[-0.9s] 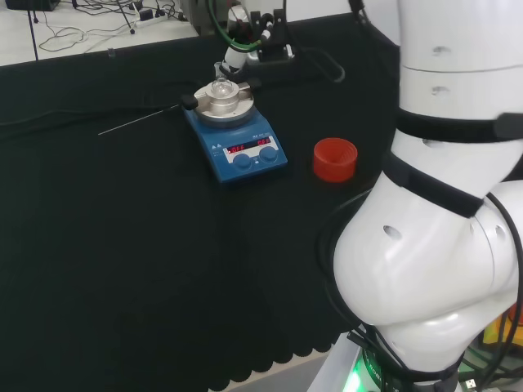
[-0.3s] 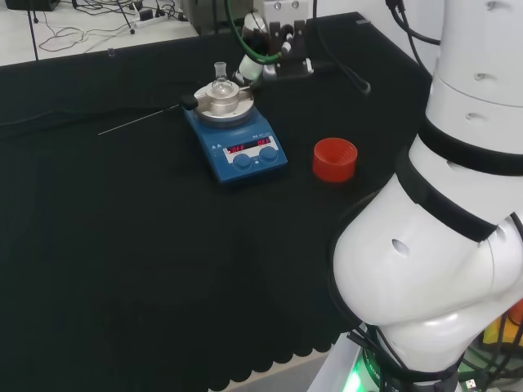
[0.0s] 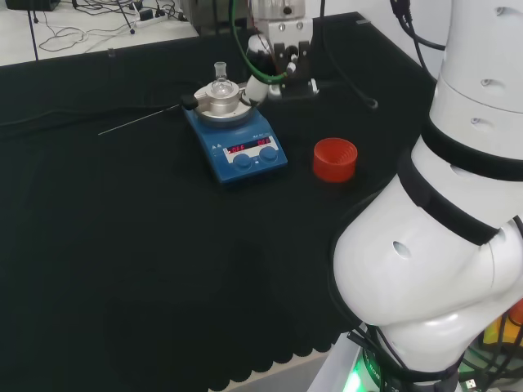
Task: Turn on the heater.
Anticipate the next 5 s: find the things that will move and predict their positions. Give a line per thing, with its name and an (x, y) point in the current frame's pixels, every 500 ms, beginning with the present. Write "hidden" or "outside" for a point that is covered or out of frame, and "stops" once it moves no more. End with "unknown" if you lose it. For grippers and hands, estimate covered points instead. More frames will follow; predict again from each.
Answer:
robot's hand: (248, 89) (261, 125) (266, 139) (265, 151) (268, 158) (261, 161) (261, 160) (262, 159) (262, 161) stops

